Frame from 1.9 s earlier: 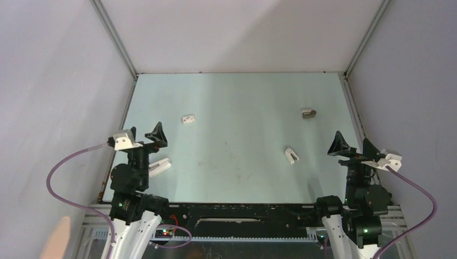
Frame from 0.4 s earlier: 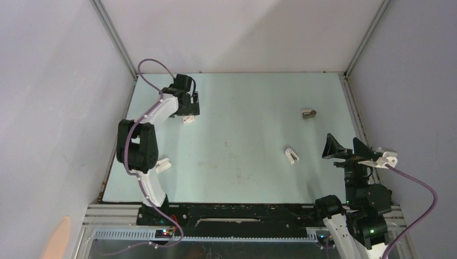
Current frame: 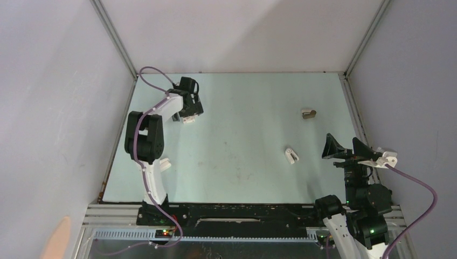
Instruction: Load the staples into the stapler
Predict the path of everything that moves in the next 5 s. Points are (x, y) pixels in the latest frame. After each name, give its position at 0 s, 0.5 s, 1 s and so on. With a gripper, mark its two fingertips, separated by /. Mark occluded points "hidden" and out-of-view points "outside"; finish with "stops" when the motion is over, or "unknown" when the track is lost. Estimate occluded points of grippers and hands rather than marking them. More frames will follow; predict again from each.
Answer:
white staple box: (189, 119) (189, 119) (190, 119) (208, 133) (222, 149) (228, 161) (232, 162) (238, 161) stops
robot's left gripper: (180, 119)/(197, 114) (181, 121)/(195, 115) (186, 119)/(195, 115) (202, 127)/(212, 125) (221, 148)/(231, 149) (222, 158)/(235, 158) (225, 159)/(237, 158) (233, 164)/(243, 162) (231, 160)/(241, 157) (231, 162)/(237, 159) (229, 161)/(236, 158)
robot's right gripper: (329, 132)/(353, 136) (329, 132)/(353, 136) (329, 132)/(353, 136) (327, 133)/(351, 136) (311, 141)/(331, 141) (287, 148)/(302, 153) (272, 151)/(286, 154) (263, 152)/(276, 155) (260, 152)/(273, 153) (252, 158)/(262, 159) (246, 158)/(253, 159)

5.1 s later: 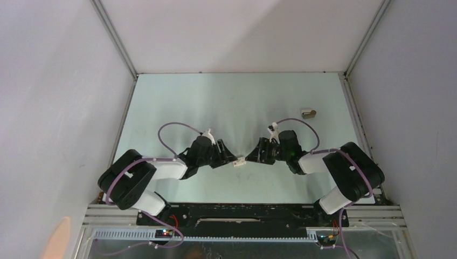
robot's left gripper: (228, 161)/(236, 158) (227, 151)/(242, 155) (232, 153)/(244, 163) (233, 156)/(242, 165) (237, 160)/(242, 165) (238, 161)/(242, 165) (239, 163)/(242, 168) (240, 161)/(245, 170) (232, 162)/(239, 172) (230, 165)/(237, 175) (233, 168)/(236, 172)
robot's right gripper: (246, 158)/(253, 159) (250, 152)/(256, 155) (252, 153)/(256, 156) (250, 154)/(253, 157) (247, 155)/(249, 157) (243, 156)/(245, 158) (240, 160)/(242, 161) (240, 162)/(241, 163) (244, 159)/(245, 160) stops

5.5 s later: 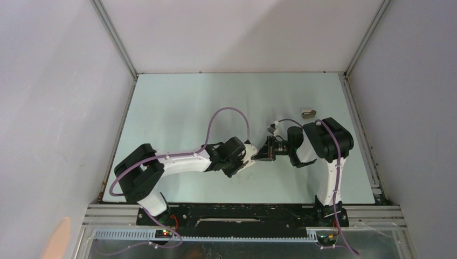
long white stapler: hidden hidden hidden hidden hidden (159, 167) (164, 165) (174, 161) (183, 157) stops
robot's left gripper: (233, 169)/(236, 172) (230, 163)/(237, 175) (213, 143)/(231, 153) (166, 161)/(185, 152) (155, 174)/(164, 157) (154, 175)/(157, 165) (163, 160)/(163, 160) (180, 156)/(183, 153) (179, 153)/(184, 148) (174, 155)/(179, 150) (177, 156)/(180, 152)
robot's right gripper: (251, 157)/(251, 157) (255, 155)/(256, 156) (257, 148)/(267, 148) (262, 146)/(278, 142) (263, 147)/(279, 143) (262, 147)/(279, 143) (262, 147)/(279, 142) (262, 150)/(279, 145) stops

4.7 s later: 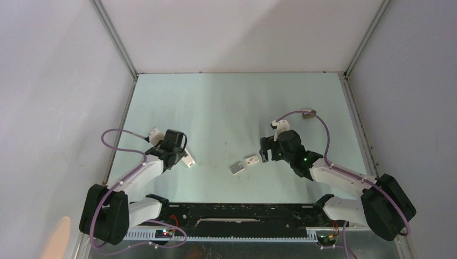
long white stapler: (185, 156) (186, 156) (192, 154) (203, 150) (215, 147) (218, 147) (222, 146) (234, 148) (240, 153) stops
robot's left gripper: (174, 157)/(179, 152) (178, 154)/(179, 152) (184, 148)/(185, 147) (202, 145)/(204, 145) (214, 141)/(216, 141) (214, 141)/(216, 141) (212, 139)/(219, 141) (220, 132)/(235, 142) (239, 141)/(245, 152) (243, 149)/(245, 156) (230, 142)/(232, 147)
robot's right gripper: (260, 151)/(277, 146) (257, 153)/(273, 147) (243, 154)/(257, 148) (221, 149)/(232, 143) (218, 148)/(226, 145) (219, 144)/(223, 142) (222, 142)/(224, 141) (236, 145)/(237, 142) (243, 151)/(243, 146) (244, 155)/(243, 149) (251, 149)/(250, 144)

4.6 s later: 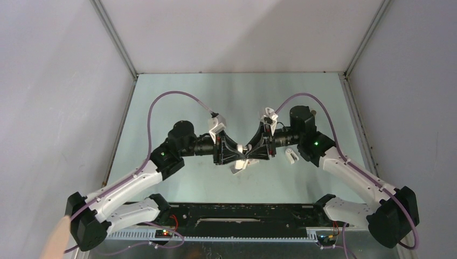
long white stapler: (243, 157) (243, 153) (242, 150) (242, 147) (240, 148) (237, 151) (234, 154) (232, 156) (227, 156) hidden (208, 157)
robot's left gripper: (243, 150)/(245, 156) (227, 141)/(229, 146) (223, 147)/(224, 150) (220, 141)/(223, 148) (209, 123)/(221, 136) (232, 137)/(238, 156) (240, 149)/(242, 158) (241, 152)/(242, 159) (239, 153)/(239, 157) (220, 152)/(221, 156) (209, 153)/(210, 157)
robot's right gripper: (244, 155)/(244, 149) (253, 149)/(252, 143) (260, 143)/(260, 138) (259, 141)/(260, 135) (255, 144)/(256, 138) (248, 151)/(247, 145) (247, 152)/(246, 146) (246, 153)/(246, 146) (246, 152)/(245, 146) (253, 149)/(257, 130) (266, 143)/(278, 134)

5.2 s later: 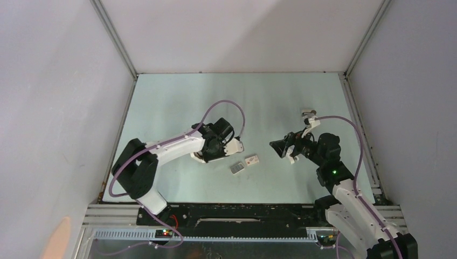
small white stapler: (291, 155) (291, 155) (291, 155) (291, 155) (291, 155) (290, 155) (285, 156) (272, 153) (254, 141) (245, 136) (243, 136)
robot's left gripper: (209, 156)/(210, 159) (210, 158)/(211, 162) (210, 153)/(212, 164) (201, 125)/(213, 139) (174, 126)/(196, 136) (172, 127)/(195, 136) (174, 128)/(196, 137) (188, 129)/(209, 135) (219, 136)/(235, 141) (236, 138)/(245, 141) (241, 139)/(244, 140)
robot's right gripper: (270, 142)/(284, 136) (274, 141)/(288, 140) (279, 144)/(293, 146) (286, 148)/(301, 152) (290, 150)/(301, 153) (292, 153)/(296, 154) (287, 156)/(289, 157) (277, 153)/(277, 153) (257, 142)/(257, 142) (248, 138)/(248, 138) (247, 138)/(247, 138)

